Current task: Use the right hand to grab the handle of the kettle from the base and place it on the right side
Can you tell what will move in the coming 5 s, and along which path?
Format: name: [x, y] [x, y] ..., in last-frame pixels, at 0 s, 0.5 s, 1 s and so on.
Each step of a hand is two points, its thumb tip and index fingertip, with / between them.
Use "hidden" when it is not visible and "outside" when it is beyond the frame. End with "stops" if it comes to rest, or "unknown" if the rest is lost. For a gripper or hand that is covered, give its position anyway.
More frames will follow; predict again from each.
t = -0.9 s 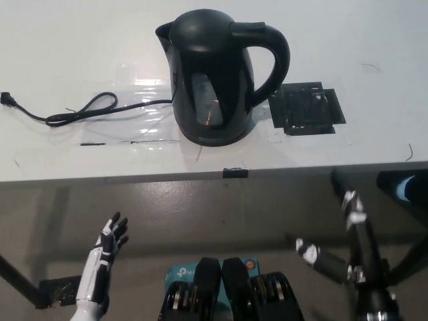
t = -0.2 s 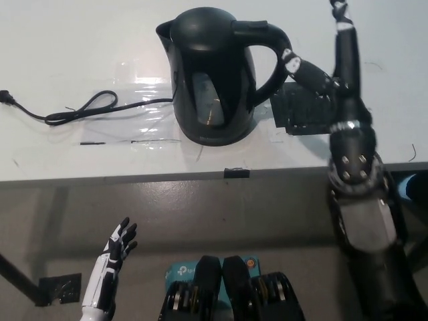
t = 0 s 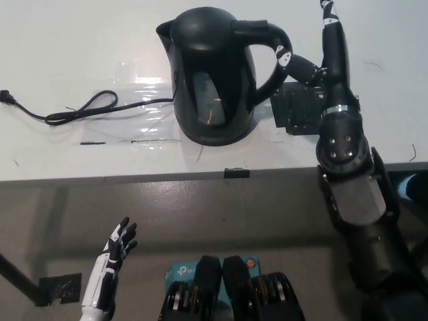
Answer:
black electric kettle: [217, 74] [218, 74] [218, 74] [218, 74] [218, 69] [221, 62] [236, 26] [278, 2] [313, 15] [318, 60] [318, 63]
left robot hand: [111, 239]/[127, 218] [110, 237]/[126, 216] [110, 236]/[126, 215] [110, 235]/[126, 214] [110, 229]/[127, 208] [110, 225]/[128, 204] [110, 223]/[127, 202] [108, 223]/[125, 202] [106, 226]/[124, 204] stops
right robot hand: [276, 39]/[321, 0] [267, 60]/[302, 5] [266, 53]/[301, 0] [257, 38]/[289, 0] [261, 34]/[278, 0] [268, 30]/[275, 3] [293, 12]/[300, 2] [343, 0]/[350, 0] [369, 7]/[377, 3] [366, 39]/[378, 19] [361, 42]/[393, 3]

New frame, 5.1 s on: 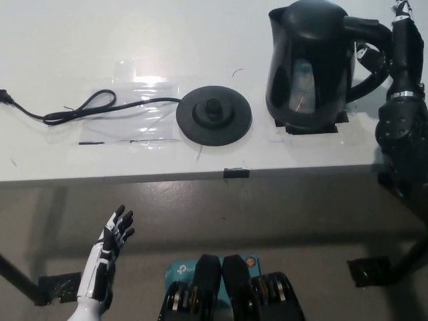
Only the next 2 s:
right robot hand: [360, 43]/[396, 0] [358, 43]/[381, 0] [370, 45]/[379, 0] [391, 66]/[414, 14] [369, 146]/[410, 68]

